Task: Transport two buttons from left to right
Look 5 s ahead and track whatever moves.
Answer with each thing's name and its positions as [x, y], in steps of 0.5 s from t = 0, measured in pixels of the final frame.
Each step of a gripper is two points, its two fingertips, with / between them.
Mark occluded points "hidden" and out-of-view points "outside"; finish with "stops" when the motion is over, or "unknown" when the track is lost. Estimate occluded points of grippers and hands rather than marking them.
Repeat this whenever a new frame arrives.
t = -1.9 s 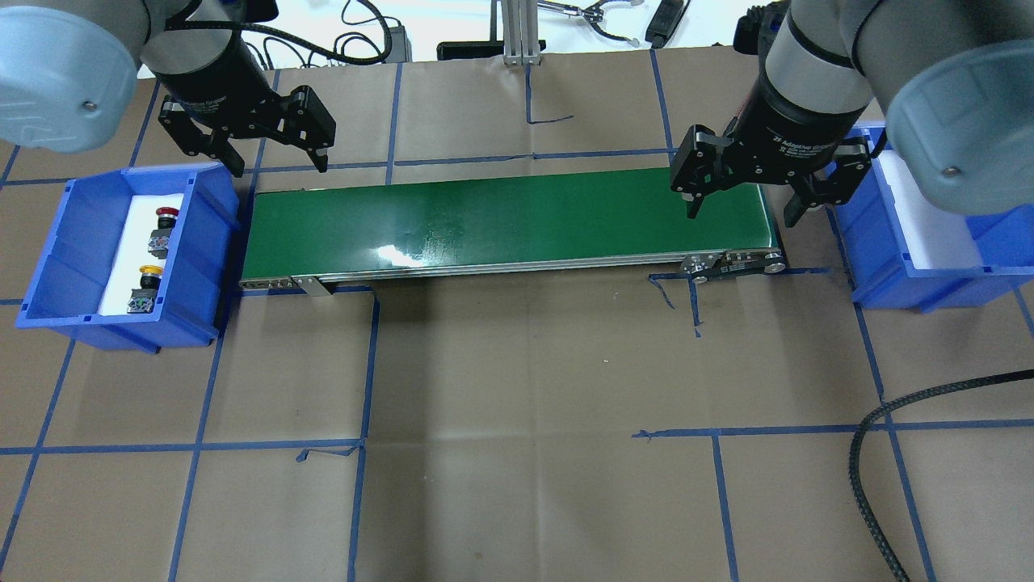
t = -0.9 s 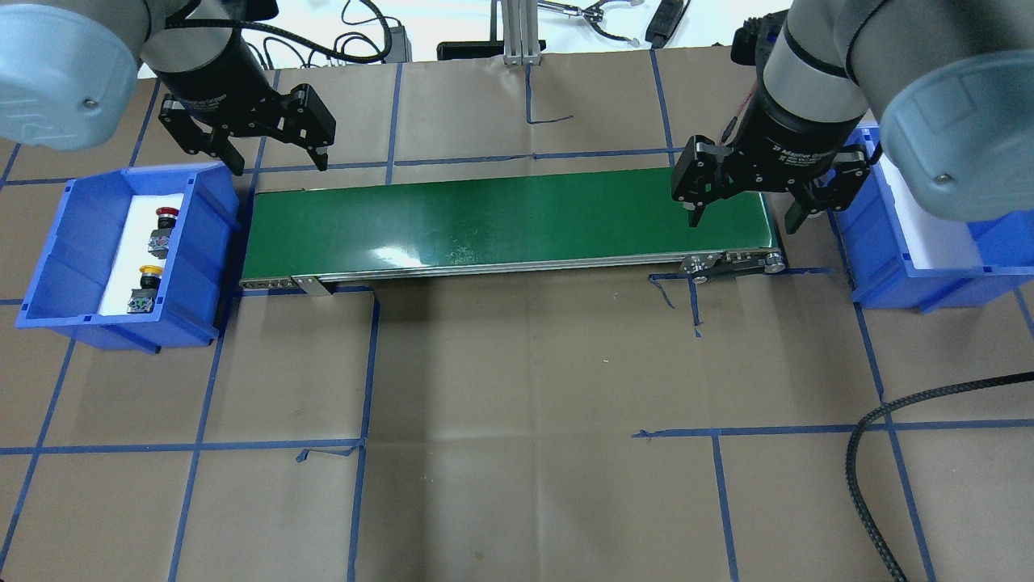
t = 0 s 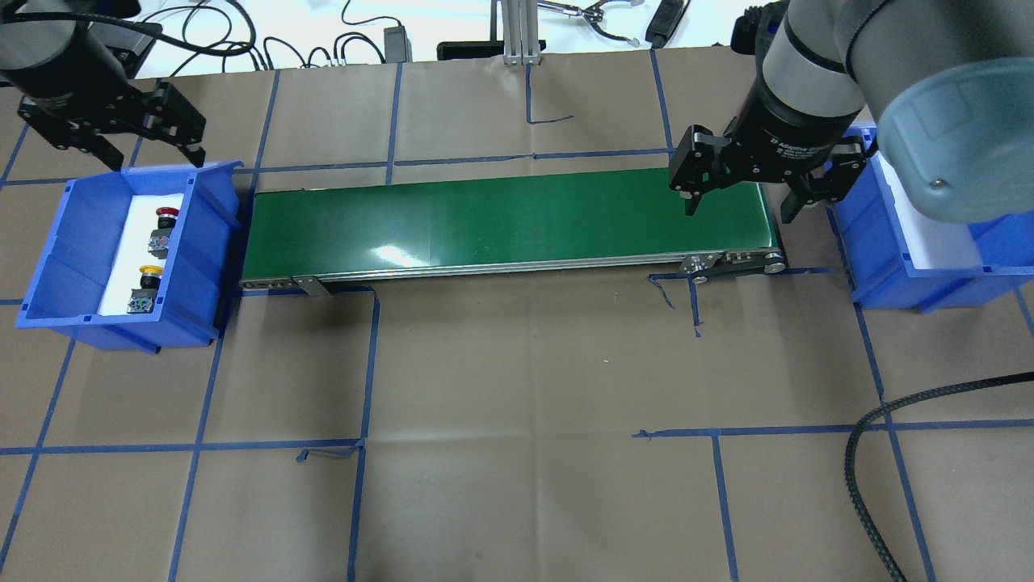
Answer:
yellow-capped push button: [145, 289] [145, 289] [145, 289] [145, 289] [145, 289] [145, 289] [145, 289] [143, 287] [123, 267] [54, 202] [88, 149]
robot's left gripper: [127, 165]/[203, 161] [28, 190]/[100, 186] [33, 211]/[99, 206] [86, 244]/[144, 239] [109, 268]/[165, 264] [112, 284]/[166, 279] [123, 294]/[175, 288] [139, 298]/[169, 295] [119, 276]/[143, 273] [48, 211]/[74, 208] [81, 148]/[110, 145]

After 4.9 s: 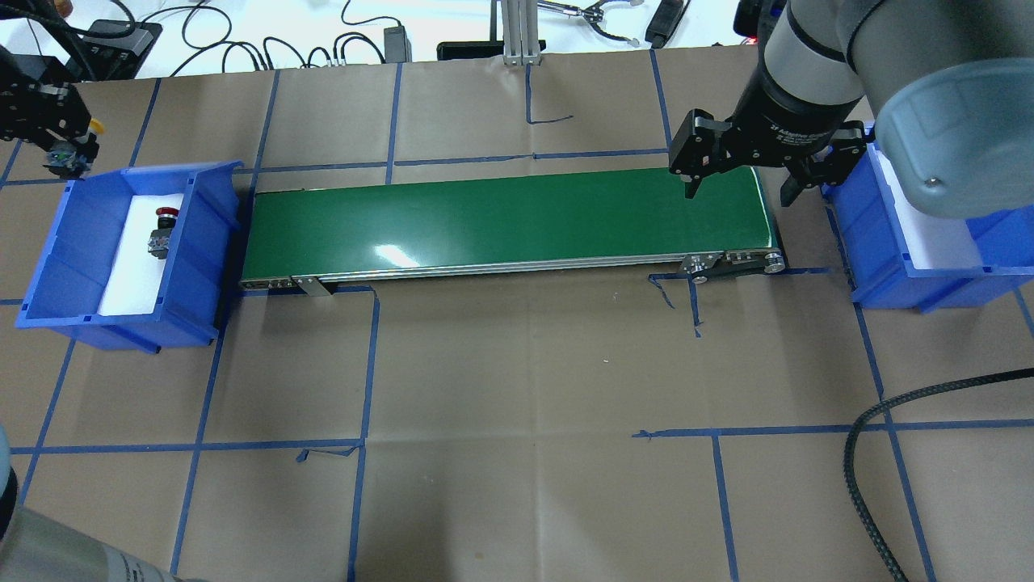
yellow-capped push button: [74, 147] [172, 164] [270, 181] [307, 211] [310, 227] [320, 231] [335, 231] [347, 229] [361, 228] [375, 226] [390, 225]
robot's left gripper: [66, 155]/[94, 152] [208, 130]/[238, 126] [292, 174]/[319, 169] [300, 215]/[326, 211] [301, 234]/[326, 229] [284, 222]/[332, 212] [242, 170]/[306, 157] [210, 155]/[280, 142] [124, 157]/[192, 148] [54, 188]/[116, 182] [73, 214]/[131, 210]

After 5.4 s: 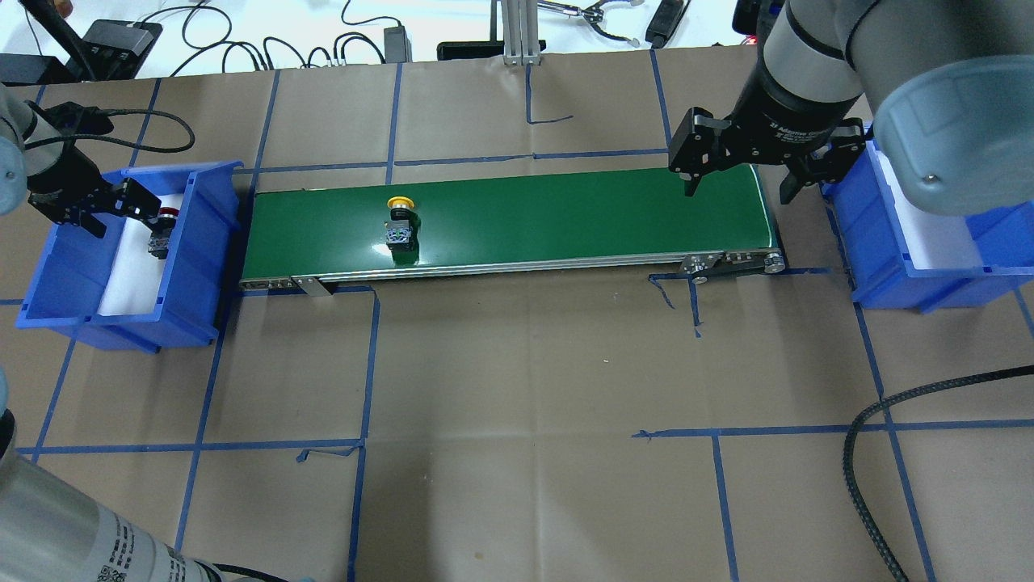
yellow-capped push button: [401, 225] [415, 225] [429, 223] [443, 222] [456, 222] [469, 220] [482, 219] [494, 219] [507, 218] [520, 217] [531, 217]
red-capped push button: [163, 231] [163, 231] [161, 230] [160, 229] [127, 202] [83, 184] [138, 186] [202, 190] [256, 196] [275, 213] [287, 223]
robot's left gripper: [104, 233]/[159, 228] [128, 241]/[180, 238] [140, 240]/[186, 237] [153, 235]/[174, 233] [117, 209]/[141, 208] [72, 189]/[99, 188] [123, 174]/[150, 175] [208, 175]/[235, 175] [248, 204]/[274, 204] [272, 225]/[296, 226] [281, 225]/[304, 227]
robot's right gripper: [692, 188]/[779, 195] [692, 188]/[778, 196] [692, 187]/[778, 195] [692, 187]/[779, 195] [692, 188]/[778, 195] [692, 188]/[778, 195] [691, 186]/[778, 194] [691, 187]/[778, 194] [690, 188]/[776, 195] [686, 184]/[770, 192] [677, 167]/[756, 174]

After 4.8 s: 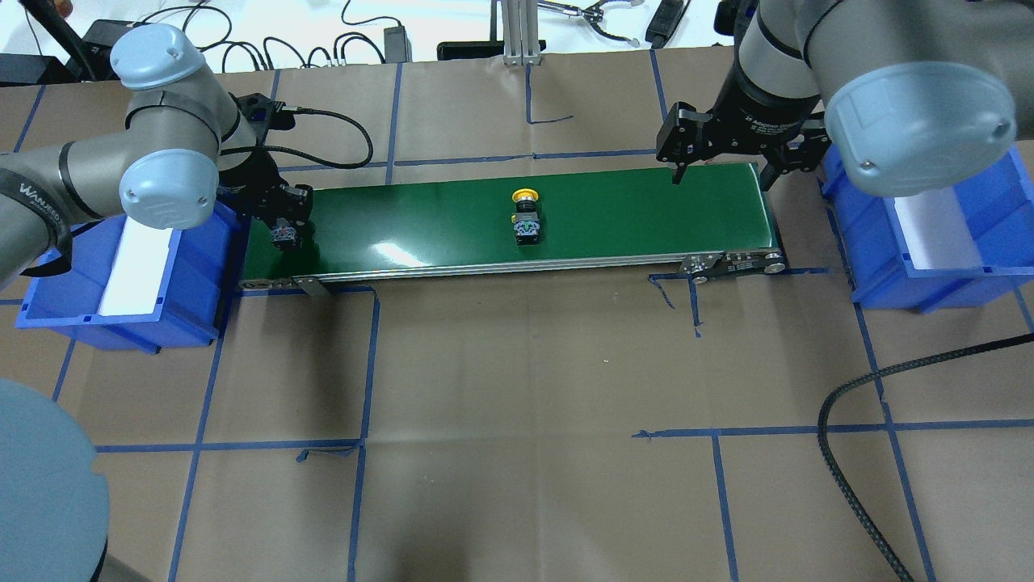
yellow-capped push button: [527, 217] [539, 216] [552, 215] [564, 213] [577, 213] [589, 212] [600, 212] [610, 211] [621, 210] [632, 210] [644, 209]
red-capped push button: [286, 223] [290, 223] [298, 223] [312, 223] [325, 223] [337, 223] [348, 223] [358, 222] [369, 221] [380, 220] [391, 219]
robot's left gripper: [279, 226]/[302, 228] [281, 223]/[304, 225] [266, 212]/[309, 216] [230, 174]/[290, 179] [221, 159]/[289, 159] [245, 193]/[317, 191] stops
robot's right gripper: [680, 176]/[761, 183] [675, 163]/[754, 170] [673, 149]/[751, 156] [671, 142]/[746, 149] [660, 148]/[731, 154] [654, 152]/[721, 158] [648, 156]/[713, 159] [645, 161]/[708, 164] [644, 166]/[706, 169] [643, 172]/[704, 175] [643, 175]/[704, 178]

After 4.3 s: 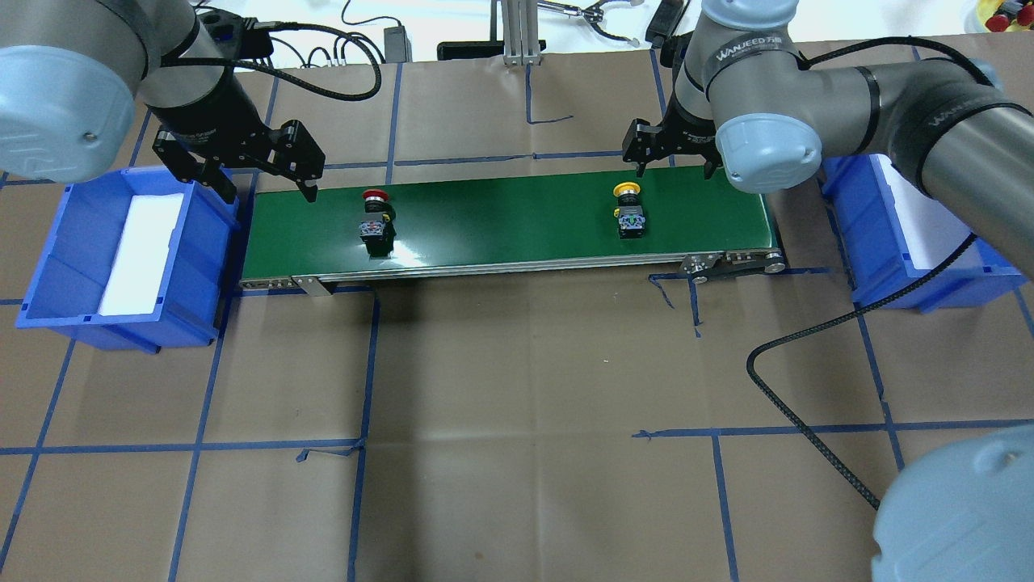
yellow-capped push button: [628, 210] [640, 210] [651, 209] [663, 208] [676, 203] [696, 169] [807, 126] [950, 126] [969, 162] [951, 204] [935, 241]
red-capped push button: [376, 220] [387, 219] [398, 219] [409, 218] [421, 216] [432, 215] [445, 213] [457, 212] [470, 212] [483, 211] [496, 210]
robot's right gripper: [643, 170]/[705, 172] [642, 174]/[704, 177] [642, 186]/[701, 189] [641, 195]/[699, 198] [654, 211]/[690, 212] [677, 180]/[705, 180] [783, 132]/[813, 132] [931, 129]/[963, 128] [951, 170]/[981, 168] [931, 223]/[959, 220] [914, 246]/[941, 243]

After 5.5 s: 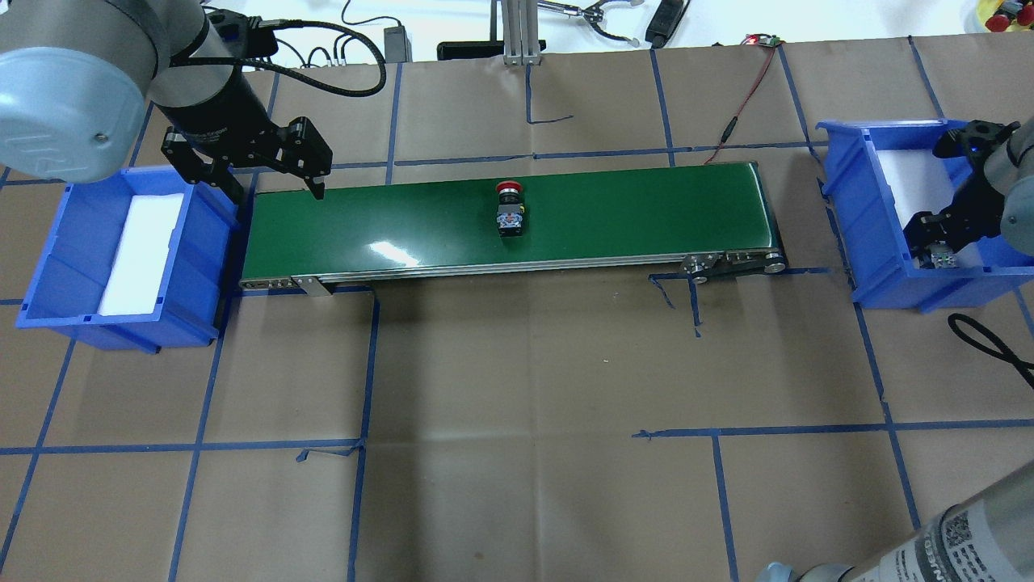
red-capped push button: [511, 209] [523, 208] [536, 207] [549, 205] [563, 205] [576, 204] [590, 204] [603, 202] [618, 202] [632, 200] [646, 199]
robot's right gripper: [914, 251]/[946, 247] [912, 240]/[972, 233] [929, 174]/[999, 163] [892, 118]/[971, 113] [776, 121]/[855, 120] [716, 138]/[791, 136] [697, 145]/[770, 143] [695, 147]/[768, 144] [694, 150]/[765, 148] [687, 162]/[757, 160] [681, 173]/[747, 171]

